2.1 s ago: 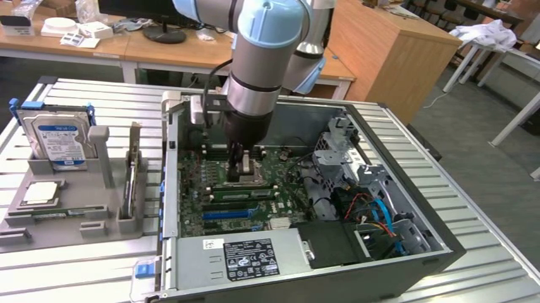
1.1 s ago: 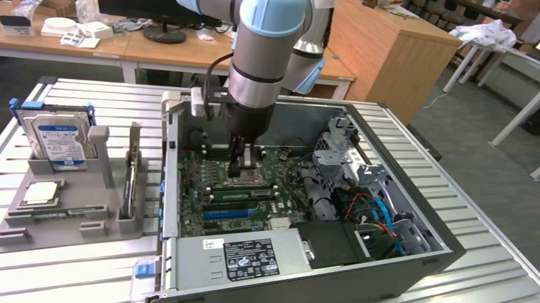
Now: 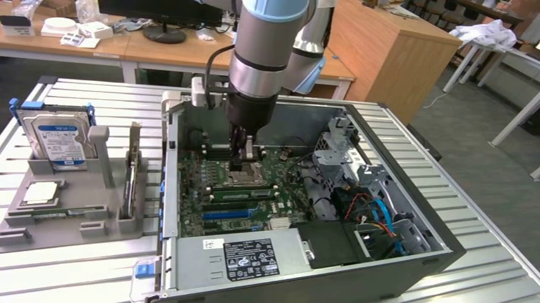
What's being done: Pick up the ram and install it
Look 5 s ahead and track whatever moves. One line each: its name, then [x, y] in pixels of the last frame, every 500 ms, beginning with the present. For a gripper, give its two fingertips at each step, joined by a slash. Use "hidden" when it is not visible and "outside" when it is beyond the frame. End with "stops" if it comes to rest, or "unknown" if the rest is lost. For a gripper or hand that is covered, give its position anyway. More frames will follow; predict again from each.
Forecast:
gripper: [234, 168]/[235, 169] [235, 165]/[235, 165] [236, 161]/[236, 161] [237, 158]/[237, 158] [237, 155]/[237, 155] [238, 151]/[238, 152] [238, 148]/[238, 149] [239, 146]/[239, 146] [239, 146]/[239, 146] [241, 146]/[241, 146] [245, 146]/[245, 146]

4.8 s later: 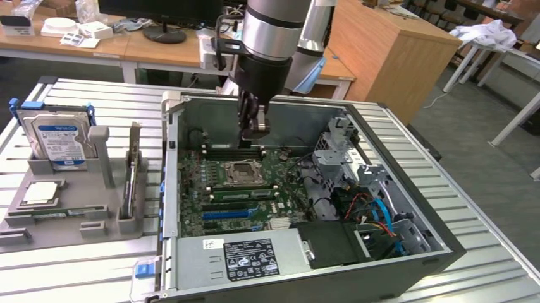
gripper: [244, 146]/[244, 146] [248, 146]/[248, 146] [253, 146]/[253, 146] [258, 146]/[258, 146] [261, 146]/[261, 146] stops

